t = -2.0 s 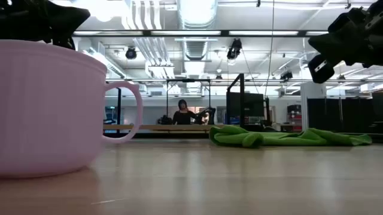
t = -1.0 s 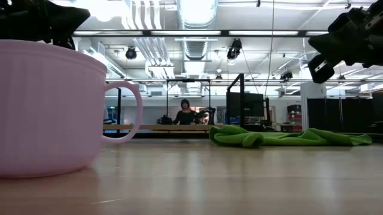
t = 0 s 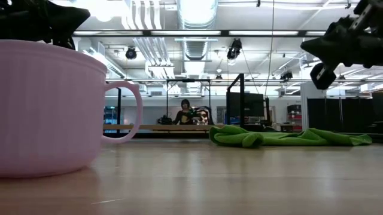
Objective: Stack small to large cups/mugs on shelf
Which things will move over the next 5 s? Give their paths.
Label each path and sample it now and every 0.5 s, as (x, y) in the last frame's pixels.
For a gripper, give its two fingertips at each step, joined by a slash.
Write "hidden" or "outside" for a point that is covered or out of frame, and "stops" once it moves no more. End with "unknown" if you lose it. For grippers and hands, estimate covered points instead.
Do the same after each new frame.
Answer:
robot's left gripper: (90, 14)/(90, 14) (90, 13)/(90, 13) outside outside outside outside outside outside outside outside outside
robot's right gripper: (298, 50)/(298, 50) (297, 40)/(297, 40) outside outside outside outside/(331, 1) (337, 18)/(338, 26) outside/(377, 33) outside outside outside

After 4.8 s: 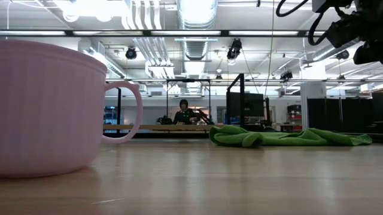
teal mug with white handle: hidden hidden hidden hidden (382, 108) (362, 95) (307, 74) (245, 68) (211, 72) (209, 83) (213, 89)
robot's right gripper: outside outside outside outside outside (373, 95)/(373, 95) (291, 71)/(291, 71) (238, 62)/(238, 62) (209, 60)/(209, 60) (215, 73)/(215, 73) (220, 77)/(220, 77)

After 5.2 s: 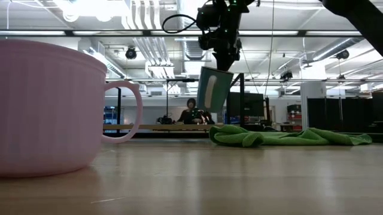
teal mug with white handle: (214, 90) (218, 96) (218, 100) (216, 101) (215, 102) stops
robot's left gripper: outside outside outside outside outside outside outside outside (145, 1)/outside (115, 54)/(117, 51) (86, 69)/(90, 68)
robot's right gripper: (220, 78)/(220, 78) (224, 83)/(224, 83) (223, 90)/(223, 90) (220, 91)/(221, 91) (212, 87)/(213, 87) (209, 86)/(210, 86) (215, 47)/(216, 48) outside outside outside outside

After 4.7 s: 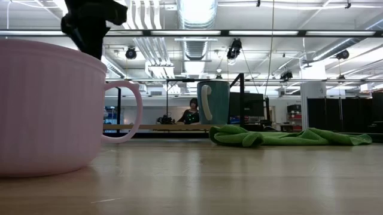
tall peach cup: hidden hidden hidden hidden hidden (125, 90) (154, 94) (166, 97) (167, 99) (168, 102) (163, 105)
robot's left gripper: (96, 65)/(99, 64) (86, 74)/(90, 73) (83, 90)/(87, 89) (75, 100)/(80, 100) (91, 87)/(91, 87) (128, 51)/(128, 51) (152, 74)/(152, 74) (170, 80)/(170, 80) (169, 81)/(169, 81) (170, 81)/(170, 81) (166, 87)/(166, 87)

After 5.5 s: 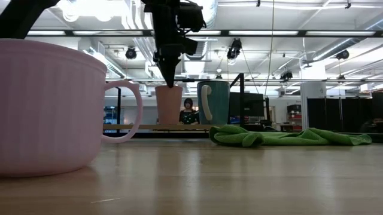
wide pink plastic mug: (45, 108) (45, 108) (45, 108) (45, 108) (45, 108) (45, 108) (46, 108) (46, 107) (77, 105) (108, 102) (118, 103)
robot's left gripper: (172, 86)/(172, 86) (175, 74)/(176, 73) (137, 11)/(138, 5) (83, 25)/(82, 18) (74, 45)/(73, 36) (78, 54)/(77, 45) (73, 59)/(72, 49) (66, 68)/(66, 65) (62, 61)/(62, 61) (103, 71)/(103, 71) (119, 83)/(119, 83)

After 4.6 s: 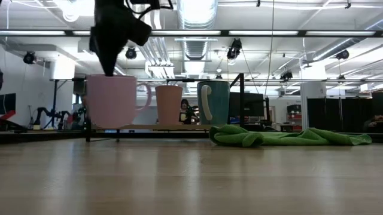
wide pink plastic mug: (114, 101) (119, 103) (123, 105) (128, 107) (128, 107) (129, 107) (130, 107) (130, 107) (127, 107) (124, 106) (122, 106)
robot's left gripper: (111, 75)/(111, 75) (119, 84)/(119, 84) (124, 90)/(124, 90) (122, 94)/(122, 94) (122, 96)/(124, 96) (128, 90)/(130, 89) (139, 75)/(142, 73) (140, 83)/(143, 82) (141, 94)/(144, 93) (131, 93)/(131, 93) (123, 93)/(123, 93)

